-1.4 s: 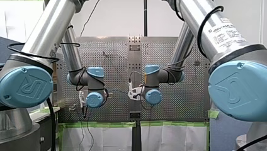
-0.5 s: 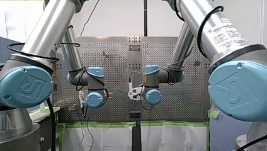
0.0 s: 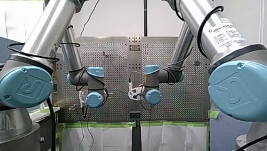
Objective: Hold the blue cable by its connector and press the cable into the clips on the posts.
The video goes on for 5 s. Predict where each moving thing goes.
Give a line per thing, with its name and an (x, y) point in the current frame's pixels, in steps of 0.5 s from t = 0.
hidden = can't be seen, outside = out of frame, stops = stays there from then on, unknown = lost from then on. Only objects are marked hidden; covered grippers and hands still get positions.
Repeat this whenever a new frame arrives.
robot's left gripper: (105, 92) (105, 92) (105, 92) (105, 92) (105, 92) (105, 92) (105, 92) (105, 92) (105, 92) (105, 92) (102, 97)
robot's right gripper: (142, 90) (142, 90) (142, 90) (142, 90) (142, 90) (142, 90) (142, 90) (142, 90) (142, 90) (142, 99) (142, 99)

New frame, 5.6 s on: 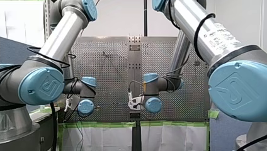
blue cable: (91, 120) (91, 115) (91, 110) (91, 106) (91, 100) (93, 98) (92, 97) (92, 95) stops
robot's left gripper: (90, 104) (90, 97) (93, 91) (93, 84) (98, 70) (99, 67) (99, 65) (98, 61) (96, 60) (97, 56) (98, 57)
robot's right gripper: (142, 99) (141, 90) (140, 76) (138, 71) (136, 69) (134, 68) (132, 64) (131, 61) (129, 59) (128, 56) (128, 55)

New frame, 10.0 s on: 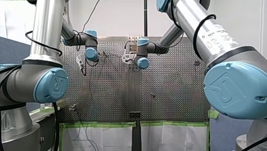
robot's left gripper: (96, 58) (96, 61) (98, 55) (100, 51) (102, 51) (102, 51) (103, 50) (103, 55) (106, 57) (109, 54) (112, 51)

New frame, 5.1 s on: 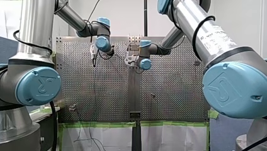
blue cable: (96, 96) (96, 96) (96, 96) (97, 96) (97, 96) (98, 96) (98, 96) (97, 94) (97, 92) (97, 90) (98, 88)
robot's left gripper: (112, 52) (111, 52) (112, 52) (112, 52) (112, 50) (113, 50) (114, 49) (118, 54) (123, 65) (125, 71) (127, 75)
robot's right gripper: (134, 59) (134, 59) (133, 59) (133, 59) (133, 59) (133, 59) (135, 61) (141, 70) (145, 76) (148, 78) (152, 77)

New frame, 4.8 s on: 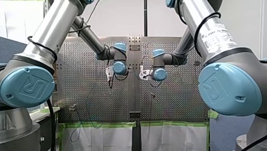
blue cable: (97, 88) (99, 87) (100, 86) (101, 87) (102, 89) (103, 89) (104, 90) (105, 89) (105, 88) stops
robot's left gripper: (126, 71) (131, 81) (136, 80) (137, 89) (137, 96) (137, 100) (139, 101) (141, 99) (143, 96) (145, 93) (146, 96)
robot's right gripper: (151, 75) (154, 80) (157, 85) (161, 91) (162, 97) (164, 97) (164, 101) (165, 99) (168, 98) (169, 97) (169, 97)

